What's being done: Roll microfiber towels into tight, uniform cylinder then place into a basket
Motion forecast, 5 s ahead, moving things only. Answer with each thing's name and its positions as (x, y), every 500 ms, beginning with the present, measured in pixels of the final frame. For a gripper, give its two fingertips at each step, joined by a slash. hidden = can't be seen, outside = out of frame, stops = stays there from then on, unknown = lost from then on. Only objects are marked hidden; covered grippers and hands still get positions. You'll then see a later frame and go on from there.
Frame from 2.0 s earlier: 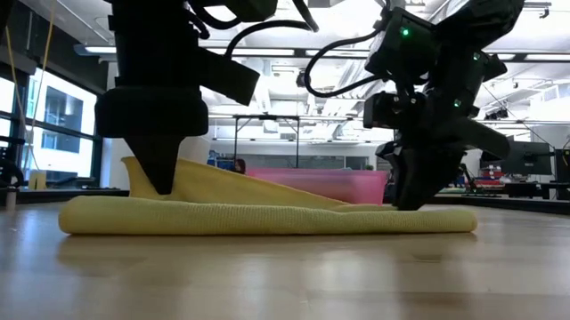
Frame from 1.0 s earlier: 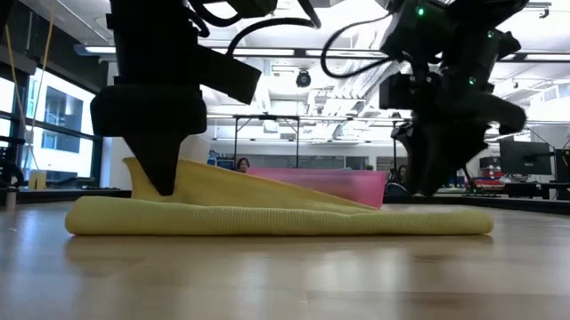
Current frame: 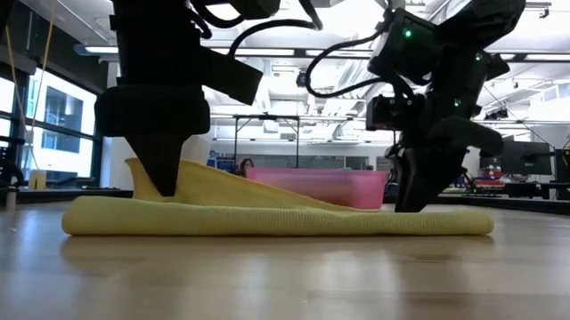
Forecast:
yellow microfiber towel: (259, 209) (256, 209) (264, 209) (269, 209) (268, 208) (267, 208) (267, 208) (268, 207) (268, 206) stops
robot's left gripper: (169, 180)/(169, 180) (169, 180)/(169, 180) (169, 180)/(169, 180) (169, 180)/(169, 180) (168, 180)/(168, 180) (169, 180)/(169, 180) (167, 180)/(167, 180) (166, 180)/(166, 180) (164, 171)/(164, 171) (176, 166)/(176, 166) (178, 165)/(178, 165)
robot's right gripper: (402, 217)/(397, 216) (403, 222)/(399, 220) (412, 218)/(407, 216) (415, 218)/(412, 217) (416, 202)/(414, 201) (385, 189)/(374, 185) (371, 204)/(362, 201) (384, 211)/(379, 209) (392, 197)/(391, 197) (379, 187)/(379, 187) (374, 203)/(374, 203)

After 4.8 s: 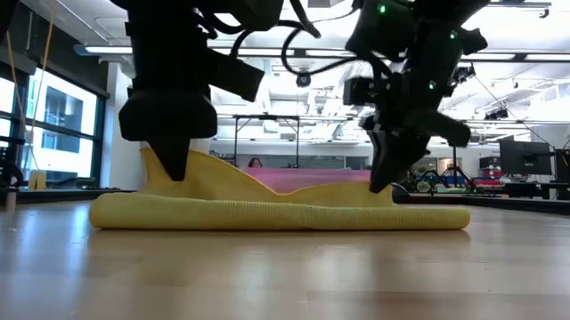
yellow microfiber towel: (271, 202) (267, 201) (264, 201) (261, 201) (252, 200) (254, 203) (257, 205) (268, 204) (269, 206) (267, 206) (263, 207)
robot's left gripper: (178, 166)/(178, 166) (180, 165)/(180, 165) (182, 164)/(182, 164) (186, 161)/(186, 161) (186, 153)/(186, 153) (192, 160)/(192, 160) (195, 168)/(195, 168) (184, 179)/(184, 180) (180, 174)/(180, 185) (180, 177)/(178, 187) (156, 192)/(150, 205)
robot's right gripper: (370, 188)/(370, 188) (378, 204)/(373, 200) (393, 181)/(383, 176) (398, 201)/(387, 195) (382, 195)/(374, 189) (381, 222)/(374, 212) (383, 230)/(376, 219) (386, 231)/(378, 220) stops

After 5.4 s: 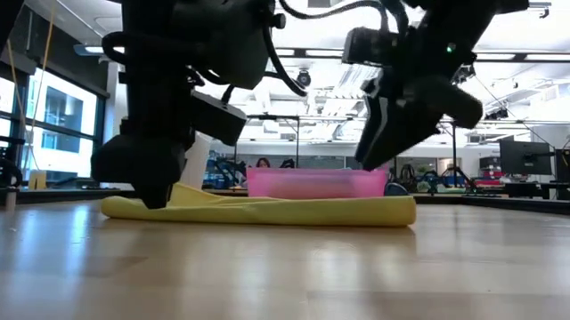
yellow microfiber towel: (259, 208) (255, 209) (260, 210) (261, 211) (270, 213) (281, 217) (281, 217) (272, 221) (269, 223) (266, 224) (252, 227)
robot's left gripper: (163, 190)/(158, 203) (159, 190)/(152, 203) (168, 177)/(162, 189) (197, 132)/(193, 141) (205, 80)/(201, 82) outside outside outside outside outside outside
robot's right gripper: (364, 171)/(358, 163) (365, 209)/(361, 198) (377, 210)/(372, 199) (374, 190)/(368, 185) (401, 229)/(390, 221) (340, 141)/(328, 157) (410, 205)/(378, 192) (332, 231)/(315, 221) (235, 175)/(236, 174) (396, 214)/(366, 205) (328, 194)/(312, 197)

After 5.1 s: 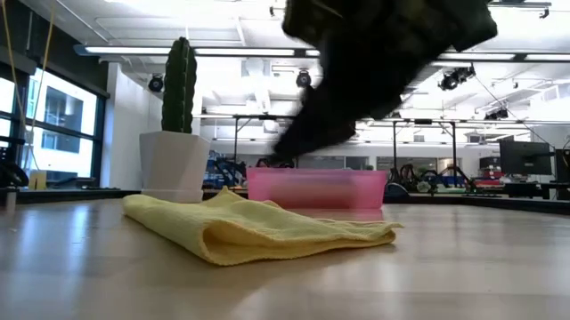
yellow microfiber towel: (249, 228) (249, 228) (252, 227) (265, 223) (283, 224) (300, 224) (317, 223) (400, 228) (417, 229) stops
robot's right gripper: (282, 151)/(276, 163) (267, 175)/(258, 164) (267, 207)/(261, 197) (290, 215)/(284, 203) (293, 194)/(276, 185) (284, 219)/(270, 210) (322, 240)/(327, 240) (364, 156)/(361, 166) (412, 101)/(399, 106) (469, 157)/(457, 151) (478, 158)/(467, 169)

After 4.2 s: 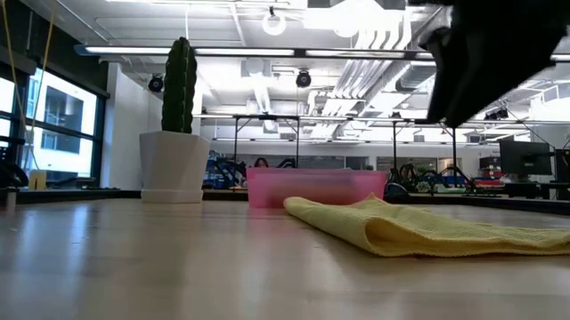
robot's left gripper: outside outside outside (439, 10)/outside (432, 66)/(446, 47) (419, 56)/(435, 38) (413, 77)/(427, 65) (355, 185)/(352, 191) (355, 188)/(339, 203) (366, 203)/(352, 222) (364, 221)/(353, 238)
robot's right gripper: (443, 124)/(428, 120) (462, 156)/(454, 159) (494, 182)/(479, 188) (502, 196)/(480, 193) (502, 195)/(481, 193) (502, 196)/(481, 193) (502, 196)/(481, 193) (502, 196)/(481, 193) (486, 167)/(469, 173) (499, 147)/(474, 156) (531, 169)/(491, 173)

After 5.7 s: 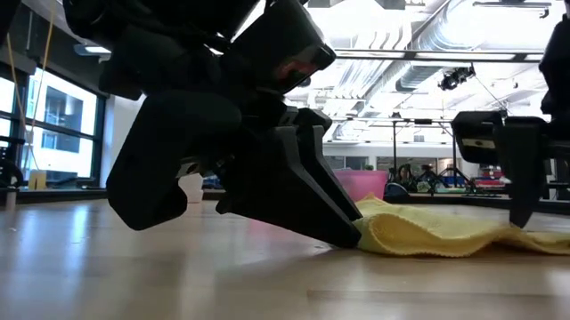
yellow microfiber towel: (422, 228) (422, 228) (417, 227) (412, 220) (406, 213) (400, 222) (399, 225) (399, 228) (395, 227) (378, 207) (357, 205)
robot's left gripper: (356, 231)/(350, 241) (354, 233)/(352, 240) (358, 225)/(360, 227) (373, 206)/(384, 196) (380, 197)/(393, 181) (376, 198)/(380, 181) (401, 172)/(396, 186) (429, 219)/(439, 247) (411, 238)/(442, 235) (433, 191)/(436, 188) (346, 193)/(346, 192)
robot's right gripper: outside/(515, 232) (554, 259)/(539, 254) (527, 218)/(525, 218) (507, 208)/(507, 208) (504, 208)/(504, 208) (500, 210)/(500, 210) (501, 213)/(501, 213) (501, 215)/(501, 215) (498, 214)/(498, 214) (494, 204)/(494, 204) (456, 197)/(456, 197)

